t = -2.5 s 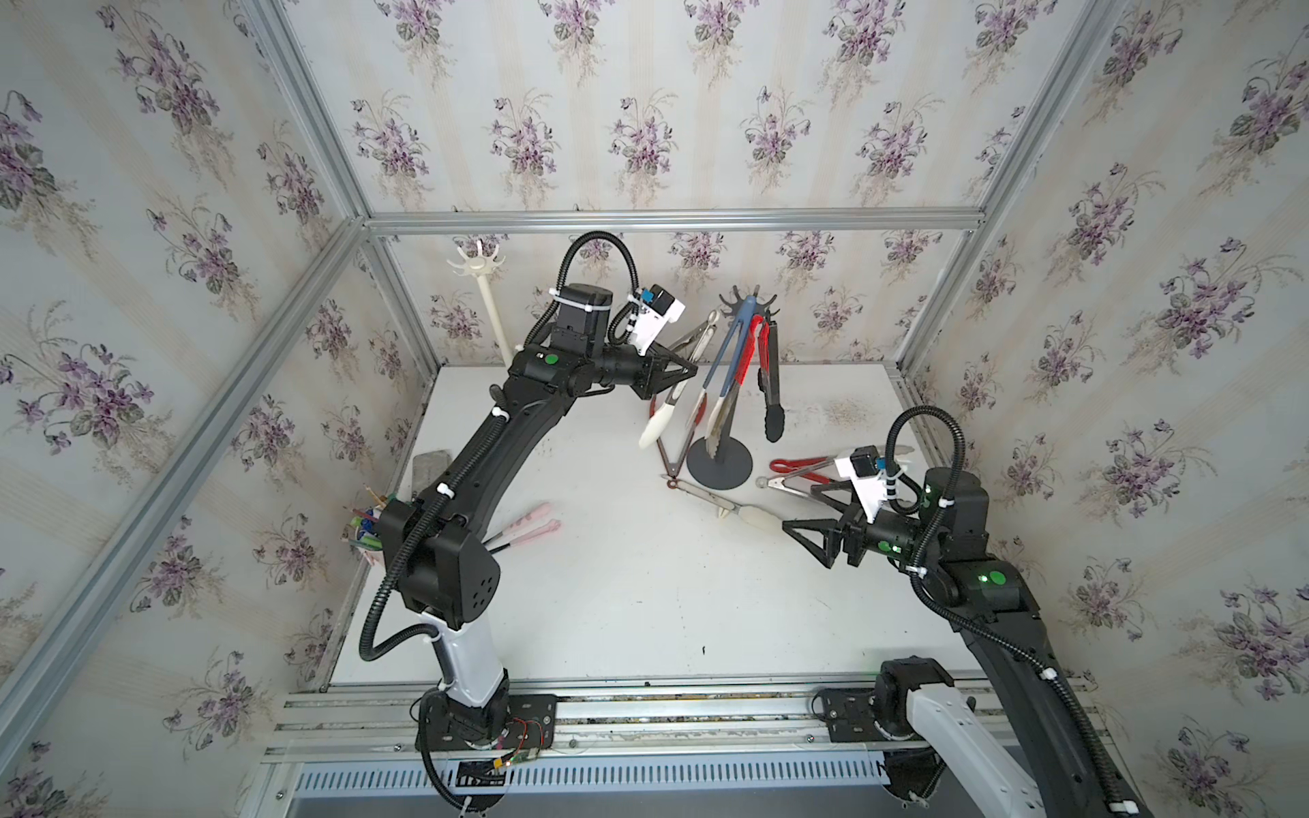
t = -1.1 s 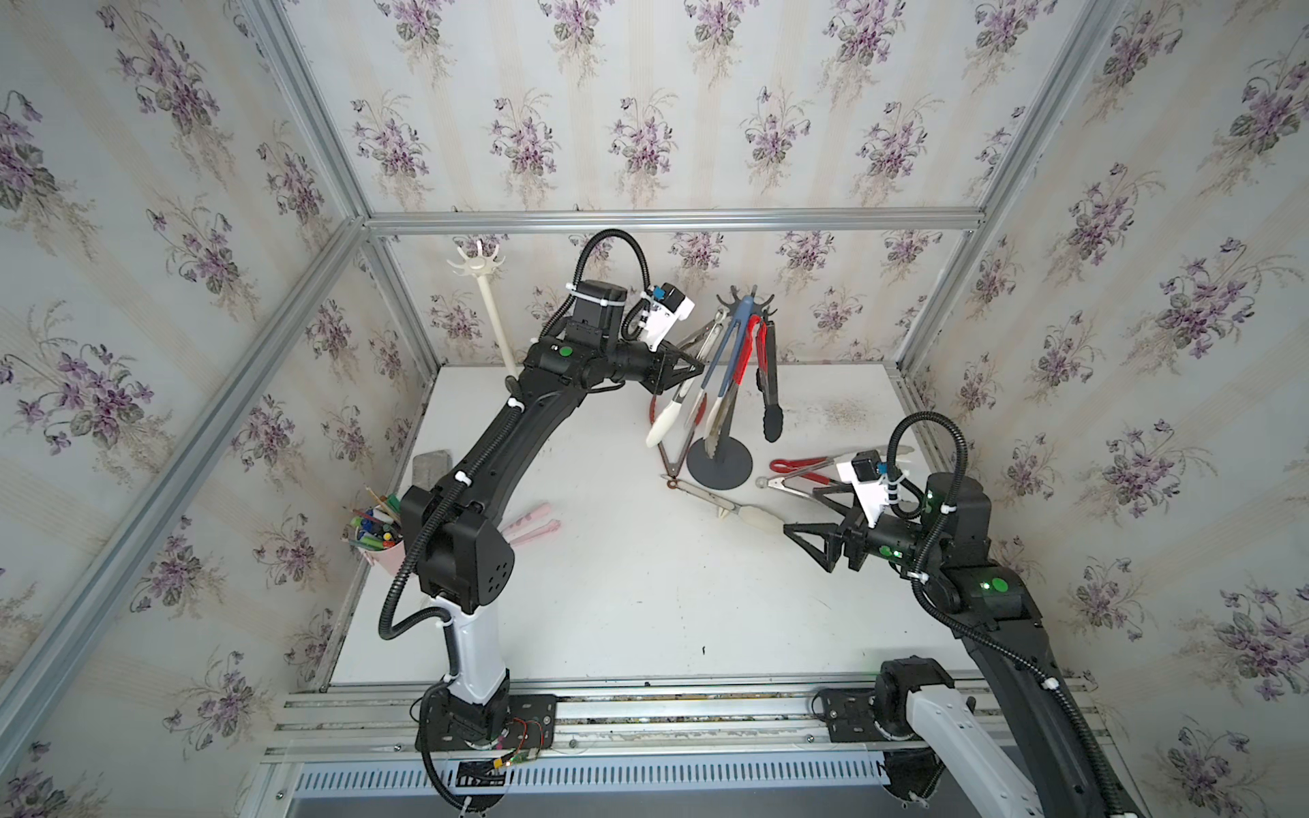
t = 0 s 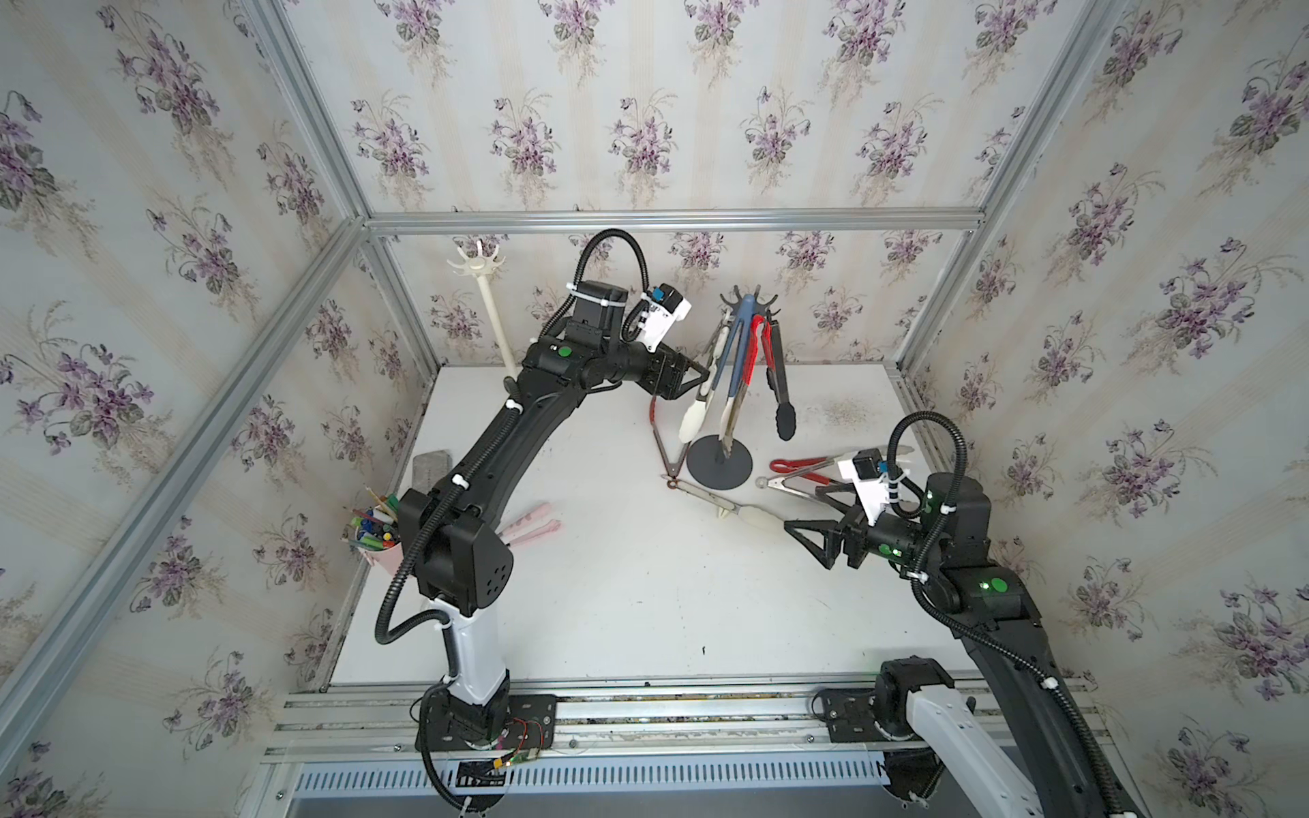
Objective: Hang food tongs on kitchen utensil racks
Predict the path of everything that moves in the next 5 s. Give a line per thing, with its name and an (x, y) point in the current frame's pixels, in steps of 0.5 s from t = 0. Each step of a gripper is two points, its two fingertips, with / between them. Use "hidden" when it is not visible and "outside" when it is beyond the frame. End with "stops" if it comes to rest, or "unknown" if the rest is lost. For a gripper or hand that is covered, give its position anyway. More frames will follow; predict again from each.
robot's left gripper: (679, 356)/(708, 375) (662, 344)/(700, 370) (639, 343)/(682, 375) (616, 360)/(662, 397) (596, 391)/(644, 430) (579, 419)/(629, 455) (573, 427)/(624, 462) stops
robot's right gripper: (787, 523)/(816, 492) (787, 514)/(817, 489) (788, 494)/(824, 483) (793, 492)/(831, 493) (794, 500)/(831, 503) (779, 507)/(807, 511) (759, 511)/(783, 513) (754, 520)/(774, 521) (752, 523)/(764, 523) (744, 535)/(756, 534) (738, 541)/(741, 541)

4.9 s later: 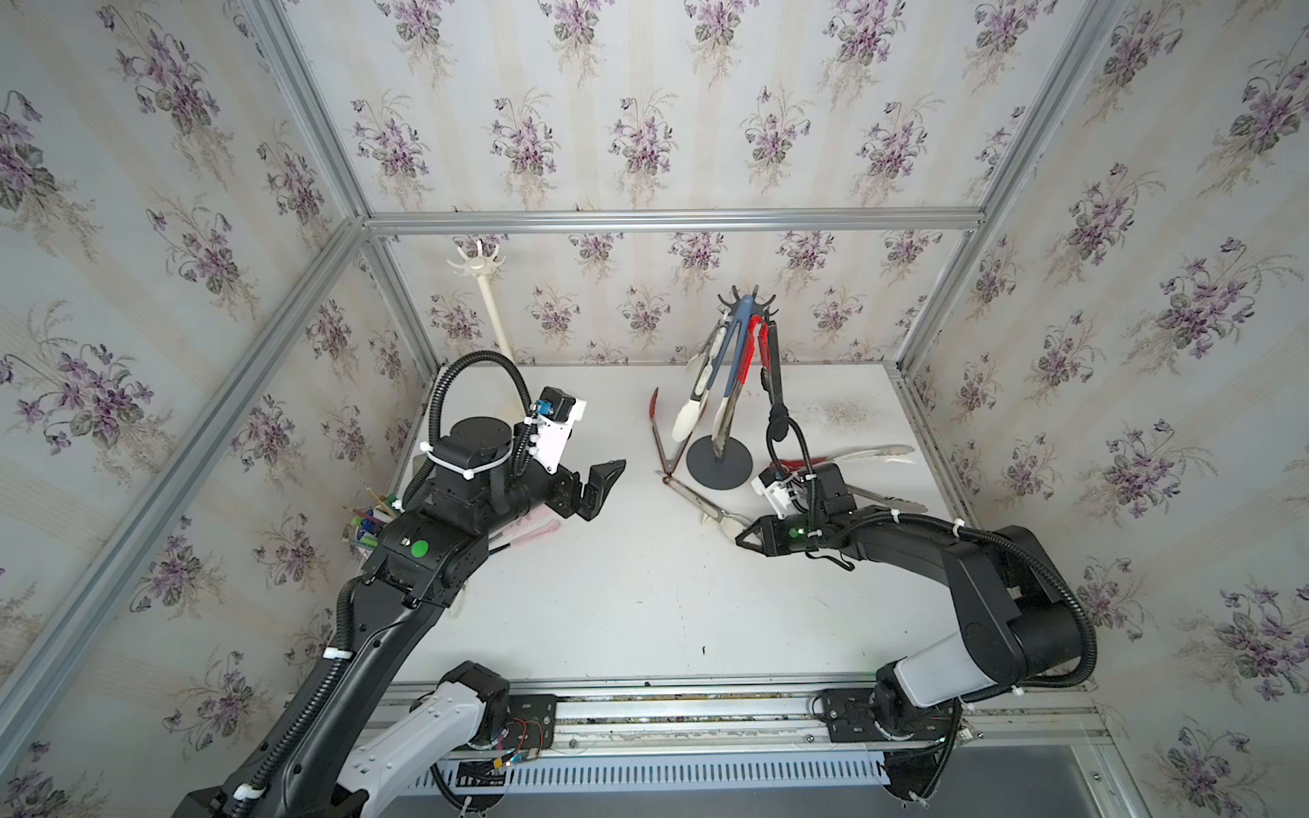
cream tongs: (714, 511) (705, 510) (695, 491) (686, 458) (688, 415) (713, 354) (772, 316) (814, 320) (823, 338) (818, 352) (816, 359)
robot's right gripper: (739, 541)/(744, 540) (737, 542)/(739, 541) (728, 541)/(729, 541) (731, 513)/(731, 511) (733, 478)/(733, 476) (752, 423)/(752, 420) (808, 382)/(808, 380) (846, 389)/(847, 388) (839, 402)/(840, 401) (835, 412)/(835, 410) (831, 426)/(831, 425)

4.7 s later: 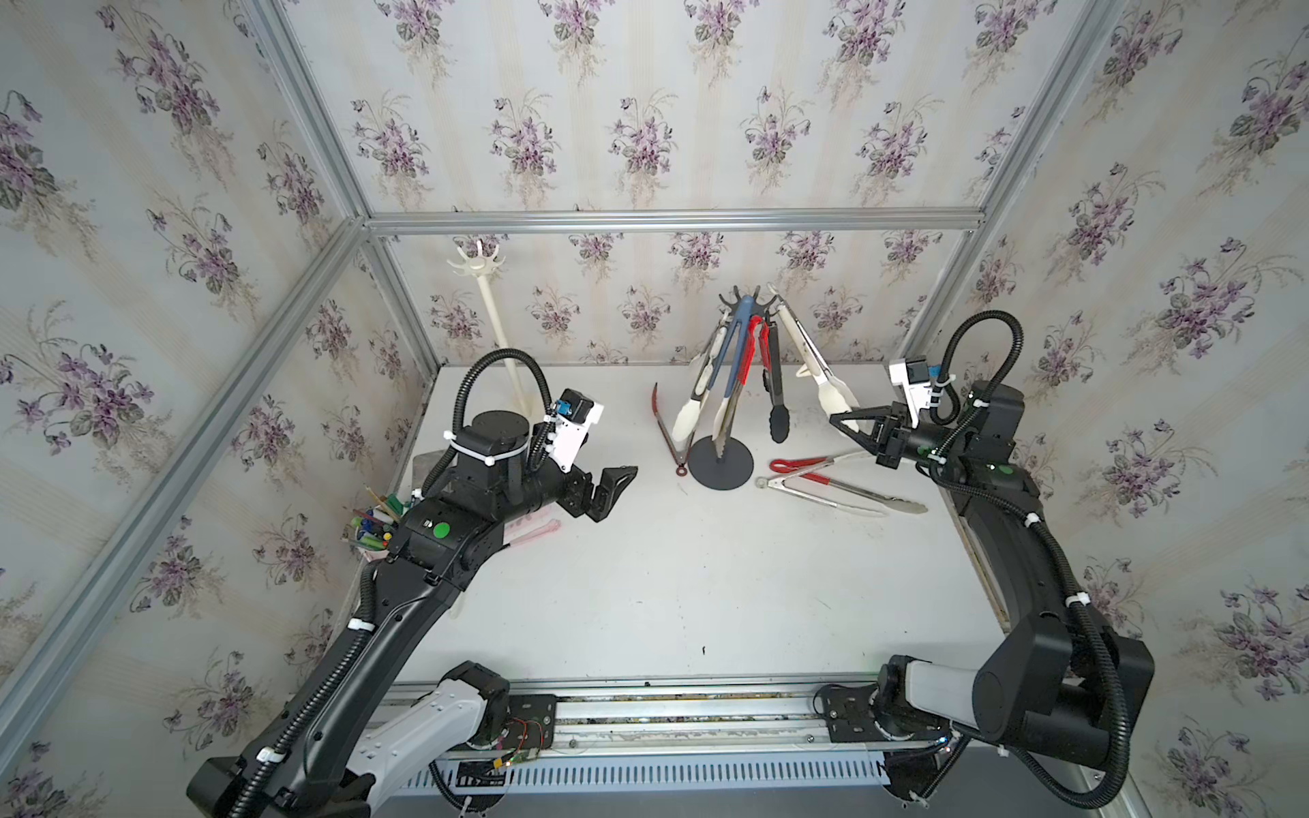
cream tongs: (816, 358) (816, 360) (816, 363) (815, 367) (814, 370) (812, 373) (802, 372) (783, 366) stops
robot's left gripper: (588, 437)/(635, 471) (589, 439)/(635, 473) (591, 437)/(637, 471) (592, 438)/(637, 472) (593, 440)/(638, 474) (593, 441)/(638, 475) (593, 441)/(637, 475) (587, 434)/(635, 464) (553, 421)/(606, 430) (524, 408)/(576, 408) (504, 389)/(553, 387)
robot's right gripper: (833, 417)/(833, 416) (830, 428)/(831, 427) (846, 412)/(847, 411) (842, 430)/(842, 429) (837, 432)/(837, 431) (829, 440)/(830, 439) (832, 431)/(846, 420) (841, 422)/(873, 412) (837, 435)/(868, 424) (758, 475)/(783, 449) (731, 482)/(755, 453)

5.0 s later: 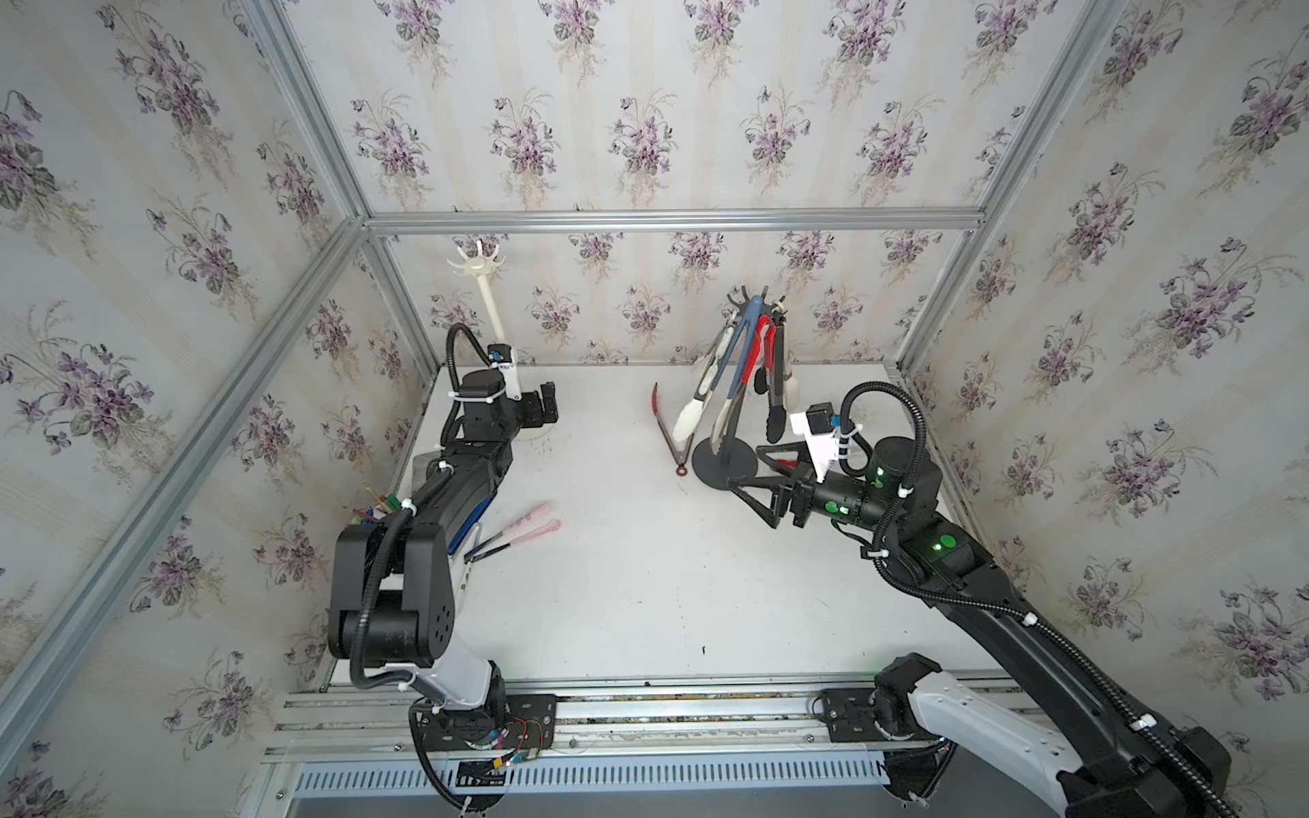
cream utensil rack: (503, 342) (504, 341) (505, 340) (502, 341) (495, 347) (515, 347) (548, 367) (582, 391) (590, 400) (596, 399) (601, 397)
robot's left gripper: (504, 389)/(553, 387) (490, 367)/(537, 362) (486, 339)/(530, 334) (496, 334)/(510, 332) (495, 338)/(504, 337) (523, 339)/(532, 339) (562, 357)/(572, 359) (598, 385)/(607, 387) (600, 393)/(609, 396) (607, 385)/(616, 387) (597, 384)/(626, 392)
robot's right gripper: (731, 482)/(755, 453) (730, 482)/(754, 456) (727, 489)/(751, 465) (730, 499)/(755, 478) (733, 500)/(759, 480) (737, 502)/(765, 482) (741, 494)/(773, 481) (749, 491)/(787, 486) (787, 490)/(825, 505) (803, 503)/(840, 524) (813, 502)/(851, 524)

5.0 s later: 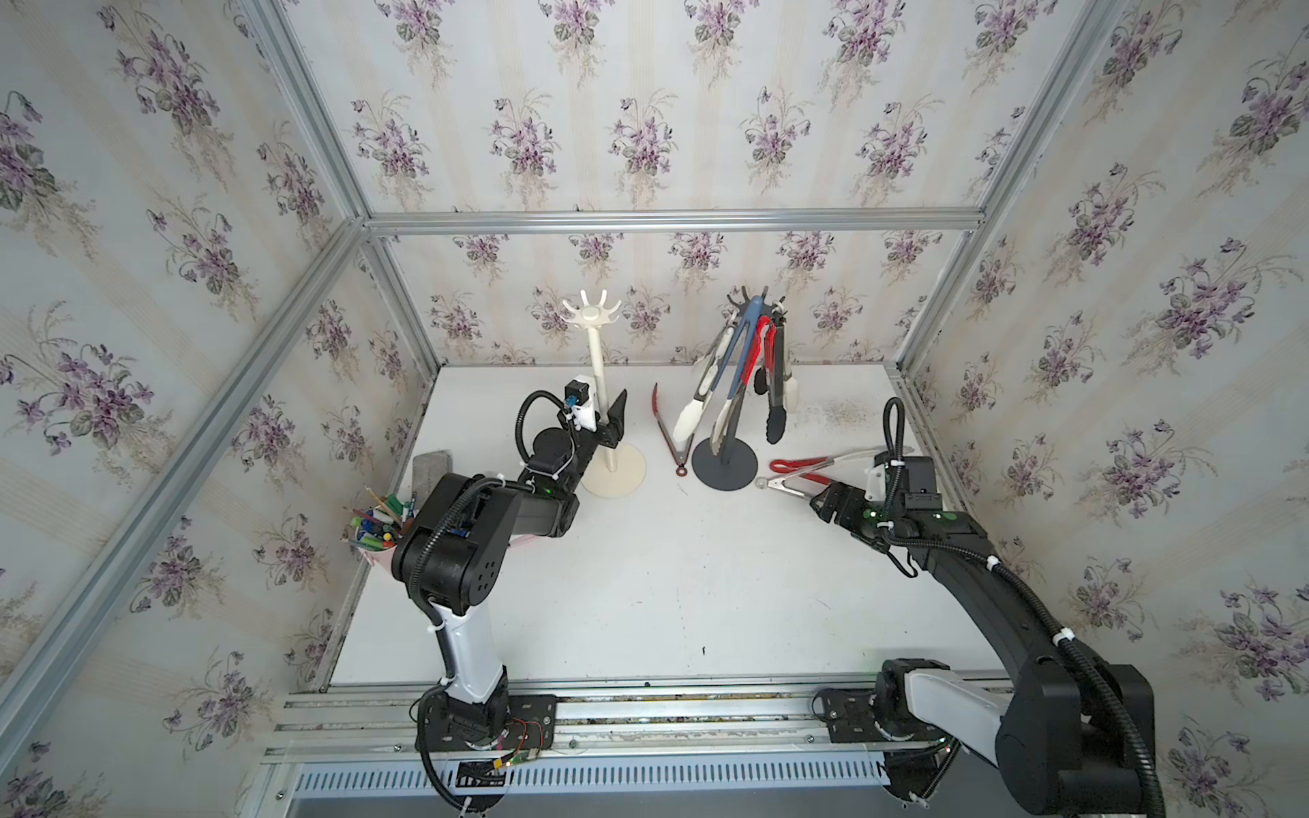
steel tongs with red tips: (679, 425) (679, 425) (679, 425) (679, 425) (679, 425) (679, 425) (679, 425) (679, 426) (679, 429) (679, 431) (666, 462)
robot's left gripper: (597, 384)/(626, 392) (571, 384)/(620, 395) (557, 410)/(604, 418) (599, 467)/(600, 467) (664, 481)/(665, 481) (682, 462)/(683, 461) (684, 443)/(686, 442) (681, 438)/(683, 437) (677, 446)/(678, 446) (673, 458)/(674, 457) (665, 488)/(667, 488)

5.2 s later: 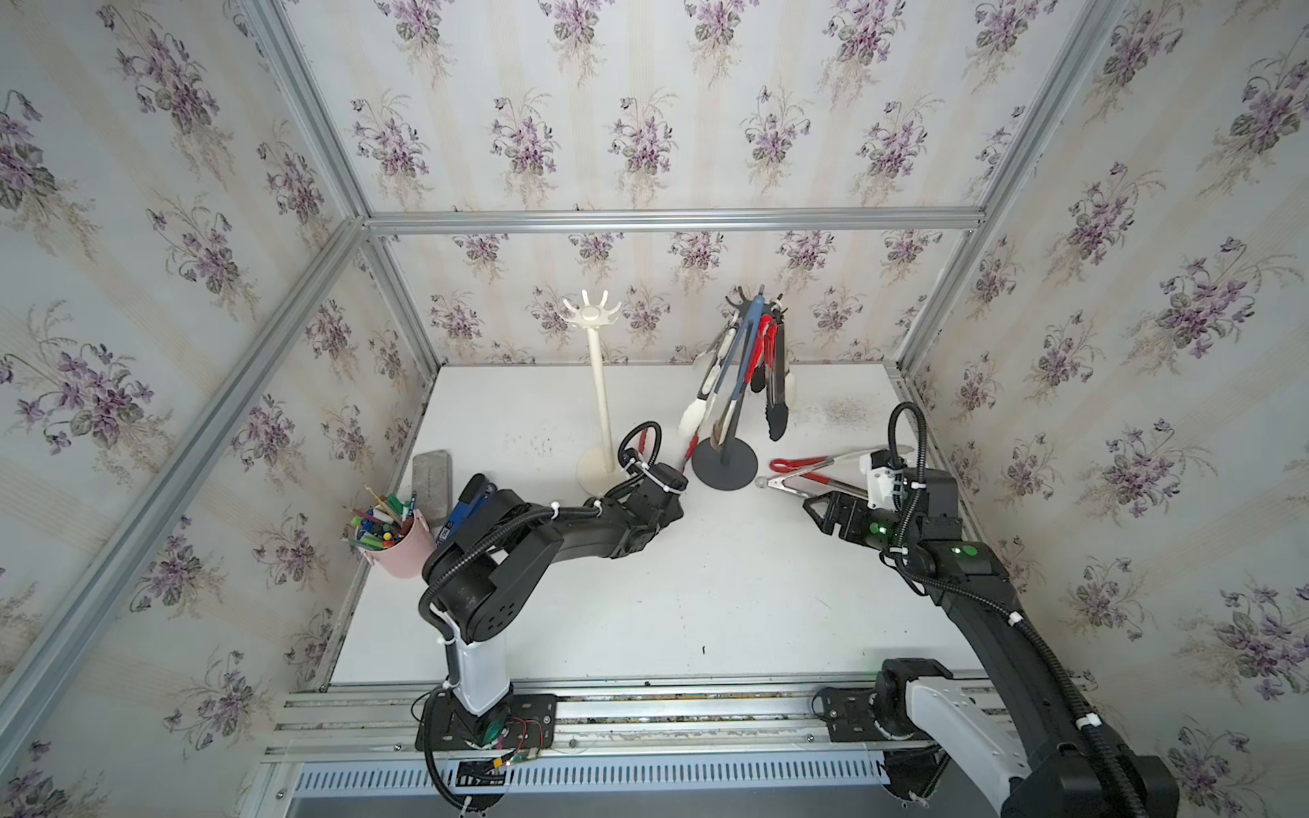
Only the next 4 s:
steel tongs with white tips: (708, 378) (719, 381) (731, 383) (741, 384) stops
steel tongs with red tips: (661, 474) (658, 482) (656, 489) (654, 495) stops
robot's left gripper: (659, 502)/(660, 501) (643, 525)/(647, 524) (630, 511)/(667, 505) (585, 482)/(639, 493) (533, 491)/(593, 515) (512, 510)/(573, 532) (508, 518)/(569, 538) stops
robot's right gripper: (807, 504)/(843, 515) (801, 506)/(835, 517) (784, 513)/(816, 519) (722, 522)/(750, 506) (657, 534)/(679, 508) (620, 516)/(643, 506) (623, 507)/(641, 504) stops

